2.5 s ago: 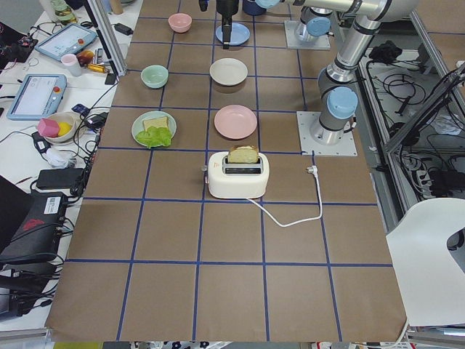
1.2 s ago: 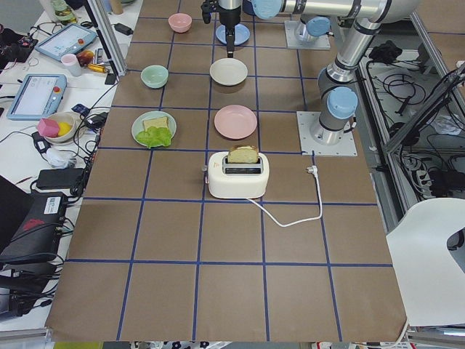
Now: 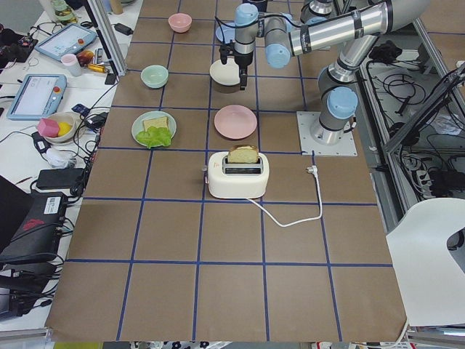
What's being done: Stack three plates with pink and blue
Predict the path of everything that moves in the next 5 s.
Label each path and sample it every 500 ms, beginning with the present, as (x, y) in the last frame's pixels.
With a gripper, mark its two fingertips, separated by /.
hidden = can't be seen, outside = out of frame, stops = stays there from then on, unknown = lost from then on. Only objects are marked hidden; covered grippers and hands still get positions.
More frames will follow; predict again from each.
pink plate: (235, 121) (235, 121) (235, 121) (235, 121) (235, 121) (235, 121) (235, 121) (235, 121) (235, 120) (231, 116) (228, 112)
blue plate: (232, 33) (232, 33) (232, 33) (232, 33) (232, 33) (232, 33) (232, 33) (232, 33) (232, 32) (231, 27) (230, 22)
robot's left gripper: (242, 90)/(242, 76) (246, 96)/(244, 84) (244, 98)/(243, 88) (242, 100)/(242, 91) (240, 104)/(241, 95) (240, 107)/(241, 98) (241, 108)/(241, 101) (241, 109)/(241, 103) (241, 111)/(241, 110) (239, 110)/(240, 109) (234, 104)/(234, 104)
robot's right gripper: outside (229, 9)/outside (234, 12)/(235, 3) (233, 19)/(235, 10) (232, 24)/(234, 17) (233, 26)/(235, 19) (234, 29)/(236, 23) (235, 28)/(235, 26) (236, 27)/(236, 26) (235, 19)/(235, 19) (232, 13)/(232, 13)

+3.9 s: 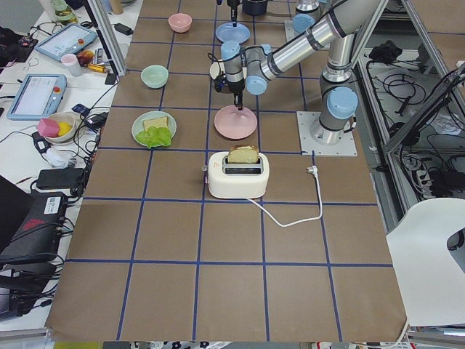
pink plate: (235, 121) (232, 117) (229, 113) (225, 109) (222, 98) (219, 87) (218, 78) (220, 71) (222, 66) (225, 66) (227, 66)
blue plate: (232, 33) (231, 28) (230, 23) (229, 18) (228, 15) stops
robot's left gripper: (241, 111)/(241, 109) (240, 110)/(240, 110) (235, 106)/(235, 106) (230, 96)/(230, 96) (225, 84)/(225, 83) (222, 74)/(222, 73) (220, 67)/(220, 66) (217, 59)/(217, 58) (222, 56)/(222, 56) stops
robot's right gripper: (236, 27)/(236, 27) (236, 22)/(236, 21) (233, 14)/(233, 13) (231, 10)/(231, 10) (230, 6)/(230, 6) (229, 2)/(229, 2) stops

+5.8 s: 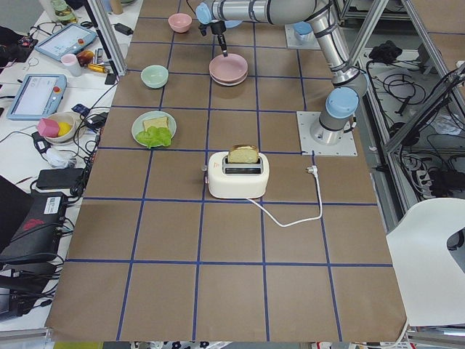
blue plate: (227, 15) (227, 15) (227, 15) (228, 15) (229, 17) (230, 26) (230, 41) (229, 54) (229, 60) (229, 65) (229, 69)
robot's left gripper: (226, 57)/(226, 57) (226, 59)/(226, 58) (227, 59)/(226, 56) (223, 48)/(220, 42) (212, 37)/(210, 28) (208, 39)/(209, 29) (216, 51)/(216, 40) (228, 63)/(226, 51) (222, 68)/(220, 55) (216, 62)/(215, 48) (217, 60)/(215, 45)
robot's right gripper: (230, 2)/(231, 1) (230, 2)/(230, 1) (230, 2)/(230, 1) (230, 2)/(230, 1) (231, 6)/(232, 6) (232, 16)/(232, 16) (234, 30)/(234, 30) (234, 42)/(235, 41) (233, 47)/(233, 46) (232, 49)/(233, 47) (225, 45)/(228, 39)

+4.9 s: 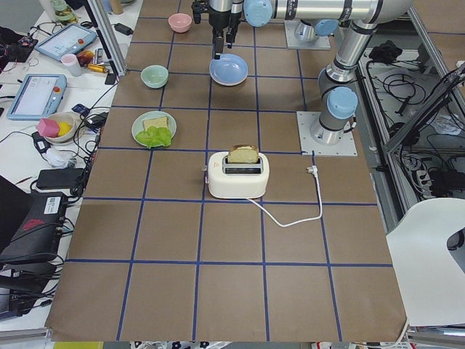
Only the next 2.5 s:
robot's right gripper: (228, 48)/(231, 43) (217, 31)/(219, 23) (211, 8)/outside outside outside outside

